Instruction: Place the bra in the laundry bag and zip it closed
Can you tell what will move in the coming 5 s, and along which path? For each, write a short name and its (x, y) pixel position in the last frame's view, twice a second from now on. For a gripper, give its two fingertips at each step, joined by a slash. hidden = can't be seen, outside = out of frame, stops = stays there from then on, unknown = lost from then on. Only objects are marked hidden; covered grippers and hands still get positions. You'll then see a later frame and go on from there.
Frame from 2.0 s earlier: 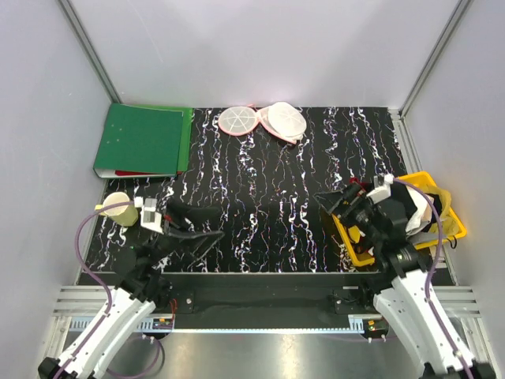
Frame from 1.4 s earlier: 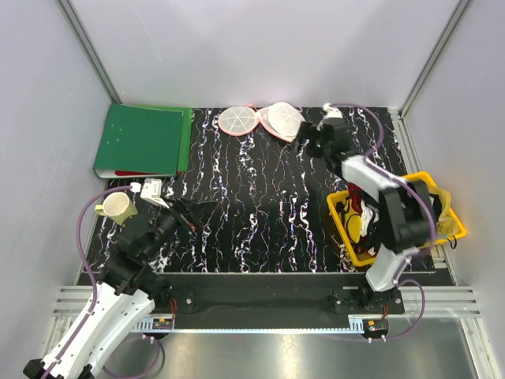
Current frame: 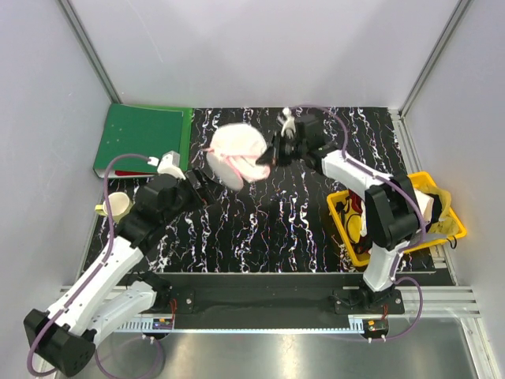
white mesh laundry bag with pink trim: (238, 155) (256, 182) (260, 186) (257, 189) (253, 192) (259, 189) (254, 187) (250, 186) (257, 192) (262, 189) (251, 178)
robot's left gripper: (202, 194)/(224, 187) (216, 220)/(241, 217) (218, 212)/(242, 208) (228, 209)/(228, 209) (232, 209)/(232, 209) (240, 151)/(240, 151) (236, 150)/(236, 150) (256, 107)/(268, 105) (224, 159)/(250, 161) (237, 200)/(245, 200) (231, 173)/(232, 173)
robot's right gripper: (258, 163)/(258, 163) (276, 190)/(288, 194) (277, 199)/(291, 201) (275, 199)/(287, 200) (259, 198)/(276, 202) (276, 201)/(293, 204) (274, 197)/(274, 197) (259, 209)/(259, 209) (267, 201)/(267, 201) (274, 203)/(274, 203) (272, 162)/(279, 162)

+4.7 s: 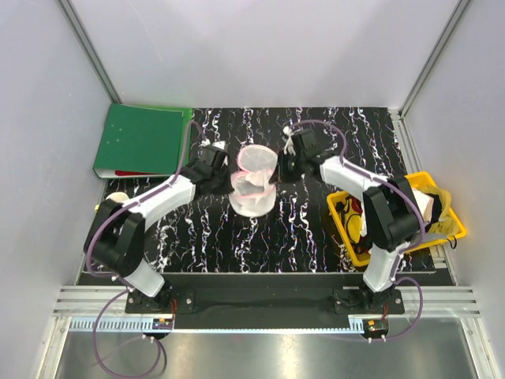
white mesh laundry bag with pink trim: (254, 181) (249, 175) (245, 171) stops
black bra: (391, 208) (391, 208) (391, 208) (391, 208) (389, 207) (387, 198) (374, 169) (333, 175) (310, 216) (302, 232) (289, 230)
robot's left gripper: (232, 189)/(232, 189) (223, 169)/(239, 166) (242, 174)/(263, 173) (244, 188)/(264, 191) (239, 189)/(259, 193) (236, 191)/(257, 196) (236, 182)/(257, 187) (228, 179)/(251, 183) (231, 197)/(253, 199) (232, 212)/(253, 214) (240, 221)/(260, 221)
robot's right gripper: (271, 182)/(271, 182) (290, 164)/(315, 165) (361, 189)/(383, 209) (377, 204)/(389, 223) (396, 198)/(403, 214) (410, 189)/(410, 189) (398, 131)/(398, 131) (338, 146)/(338, 146) (316, 198)/(316, 198) (285, 207)/(285, 207) (285, 210)/(285, 210)

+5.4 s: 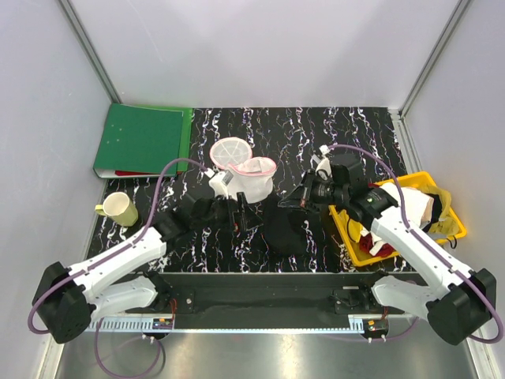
black bra: (283, 226) (285, 228) (289, 230) (292, 231) (289, 227) (270, 222) (265, 232) (266, 243) (268, 245) (269, 244) (269, 249)
robot's left gripper: (244, 221)/(262, 222) (245, 233)/(263, 231) (256, 235)/(272, 228) (267, 234)/(277, 226) (276, 228)/(276, 228) (253, 227)/(253, 227) (246, 238)/(246, 238) (247, 247)/(247, 247) (250, 242)/(250, 242) (250, 236)/(250, 242) (255, 209)/(259, 230)
robot's right gripper: (280, 204)/(280, 204) (295, 209)/(295, 209) (302, 222)/(302, 222) (305, 226)/(305, 226) (304, 222)/(310, 225) (299, 210)/(312, 209) (291, 227)/(295, 212) (284, 241)/(287, 222) (276, 250)/(273, 230) (272, 242)/(270, 236) (273, 249)/(271, 245)

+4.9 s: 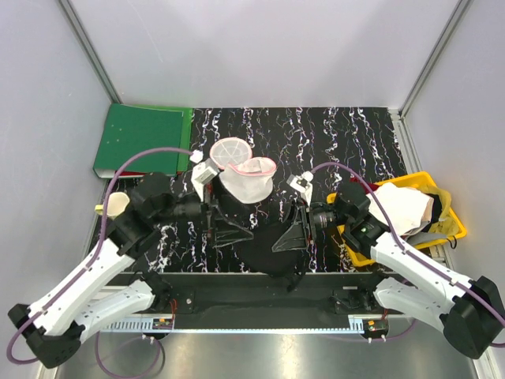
black bra: (269, 249) (267, 254) (266, 256) (243, 230) (227, 215) (226, 203) (225, 199) (226, 197) (228, 205) (228, 208) (225, 203)
robot's left gripper: (251, 211)/(254, 233) (276, 222)/(277, 234) (282, 232)/(282, 232) (246, 209)/(246, 209) (231, 192)/(231, 192) (230, 178)/(230, 178) (231, 179)/(231, 179) (231, 180)/(231, 180) (231, 188)/(231, 188) (230, 186)/(230, 186) (228, 179)/(228, 179)
robot's right gripper: (272, 248)/(270, 243) (271, 252)/(269, 248) (270, 255)/(268, 251) (272, 247)/(276, 233) (268, 248)/(278, 240) (239, 242)/(247, 234) (233, 224)/(241, 220) (232, 220)/(241, 212) (237, 220)/(245, 207) (244, 229)/(252, 214) (257, 247)/(260, 241)

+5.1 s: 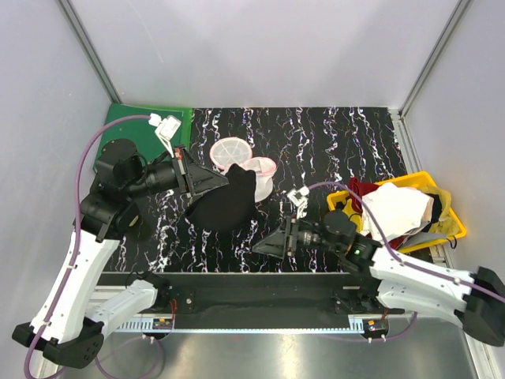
black bra: (225, 202) (225, 213) (229, 226) (238, 233) (243, 238) (244, 246) (241, 248) (237, 248) (240, 247) (251, 235) (295, 158)
robot's left gripper: (228, 178)/(228, 178) (228, 189)/(228, 189) (232, 210)/(232, 210) (245, 211)/(245, 211) (252, 216)/(252, 216) (254, 226)/(254, 226) (250, 226)/(250, 226) (249, 227)/(249, 227) (249, 227)/(250, 227) (230, 192)/(246, 192) (222, 170)/(238, 158)
robot's right gripper: (253, 248)/(256, 244) (239, 234)/(242, 233) (246, 222)/(246, 221) (249, 227)/(249, 227) (268, 230)/(268, 230) (272, 240)/(291, 243) (250, 244)/(266, 246) (242, 244)/(248, 246) (247, 245)/(247, 245) (256, 237)/(256, 237) (304, 160)/(304, 160)

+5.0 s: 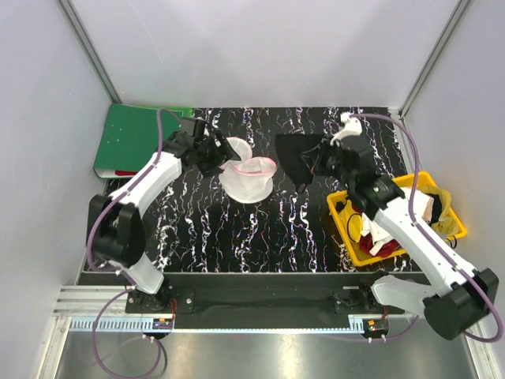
white mesh laundry bag with pink trim: (245, 171) (245, 171) (245, 171) (245, 171) (245, 172) (245, 178) (247, 185) (248, 188) (251, 193) (252, 199) (250, 201)
black bra: (297, 156) (266, 125) (249, 141) (246, 148) (252, 159) (255, 173) (254, 176) (254, 179) (251, 188) (249, 197) (249, 202)
robot's left gripper: (223, 171)/(239, 158) (231, 166)/(240, 159) (233, 168)/(234, 168) (233, 169)/(233, 169) (235, 167)/(235, 167) (237, 162)/(237, 162) (218, 183)/(228, 179) (216, 210)/(218, 209) (229, 204)/(230, 204) (208, 211)/(228, 202) (243, 191)/(249, 189)
robot's right gripper: (305, 156)/(305, 156) (275, 124)/(275, 124) (256, 142)/(256, 142) (254, 149)/(254, 149) (260, 160)/(260, 160) (261, 176)/(261, 176) (258, 181)/(258, 181) (258, 184)/(258, 184) (252, 196)/(252, 196) (254, 205)/(254, 205) (253, 208)/(256, 209)

